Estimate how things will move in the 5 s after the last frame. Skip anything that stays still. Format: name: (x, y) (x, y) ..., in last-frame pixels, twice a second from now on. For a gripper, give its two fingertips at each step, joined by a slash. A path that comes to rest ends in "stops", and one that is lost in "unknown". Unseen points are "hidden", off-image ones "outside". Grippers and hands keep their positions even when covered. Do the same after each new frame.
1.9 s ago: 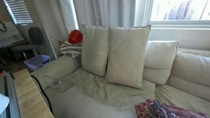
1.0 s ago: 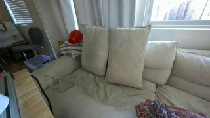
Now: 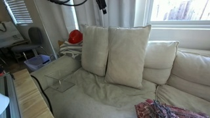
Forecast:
beige pillow: (127, 56) (127, 56) (127, 56) (127, 56) (127, 56) (127, 56) (128, 56) (129, 55) (131, 54) (127, 54) (120, 61)
gripper: (105, 14)/(101, 10) (109, 22)/(106, 16) (110, 21)/(107, 16) (120, 25)/(120, 19) (122, 30)/(123, 24) (124, 34)/(126, 28) (125, 33)/(126, 31) (127, 32)/(127, 32) (132, 28)/(132, 28) (133, 21)/(132, 20) (124, 29)/(123, 29)

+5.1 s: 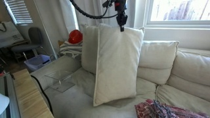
beige pillow: (118, 63) (120, 64) (121, 67) (118, 72) (114, 74) stops
gripper: (123, 31)/(122, 31) (123, 33)/(123, 33) (125, 30)/(124, 30) (124, 26)/(123, 26) (121, 29)/(116, 31) (117, 28)/(109, 30) (105, 35)/(96, 35) (103, 44)/(95, 43) (104, 47)/(97, 45) (103, 48)/(100, 47) (102, 49)/(102, 49)

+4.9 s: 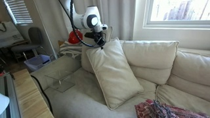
beige pillow: (114, 74) (116, 72) (121, 68) (114, 72) (113, 73) (113, 73) (113, 73) (113, 73) (113, 73) (113, 74) (115, 74)
gripper: (102, 49)/(101, 49) (109, 44)/(108, 44) (121, 34)/(120, 35) (129, 18)/(128, 19) (115, 27)/(108, 30) (105, 38)/(98, 37) (102, 44)/(97, 41) (99, 49)/(95, 46) (99, 52)/(95, 51) (98, 52)/(97, 52) (102, 50)/(101, 50)

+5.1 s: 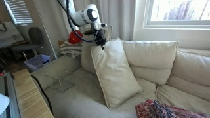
beige pillow: (115, 74) (120, 71) (118, 72) (115, 74) (114, 74) (114, 74) (114, 74) (114, 75) (115, 75) (115, 75) (119, 74)
gripper: (103, 49)/(102, 49) (116, 40)/(114, 41) (128, 28)/(126, 29) (121, 33)/(116, 35) (101, 38)/(94, 38) (100, 47)/(95, 45) (100, 51)/(97, 48) (100, 54)/(96, 53) (100, 55)/(97, 55) (101, 55)/(100, 55) (109, 49)/(107, 50)

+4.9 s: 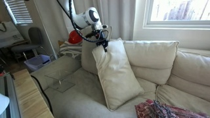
beige pillow: (117, 75) (123, 71) (125, 74) (121, 80) (114, 84) (110, 86) (106, 88) (103, 90) (102, 94) stops
gripper: (106, 51)/(105, 52) (120, 43)/(117, 45) (128, 36)/(125, 38) (116, 48)/(113, 50) (106, 55)/(103, 57) (104, 58)/(96, 61) (96, 63)/(85, 63) (90, 61)/(79, 58) (97, 55)/(86, 52) (97, 55)/(86, 52) (113, 64)/(103, 60)

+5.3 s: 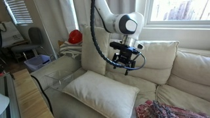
gripper: (126, 75)/(115, 69) (137, 88)/(126, 79) (139, 88)/(128, 79) (146, 104)/(138, 91) (149, 113)/(146, 99) (156, 113)/(154, 99) (161, 117)/(159, 104) outside/(160, 113) outside/(165, 115) outside outside

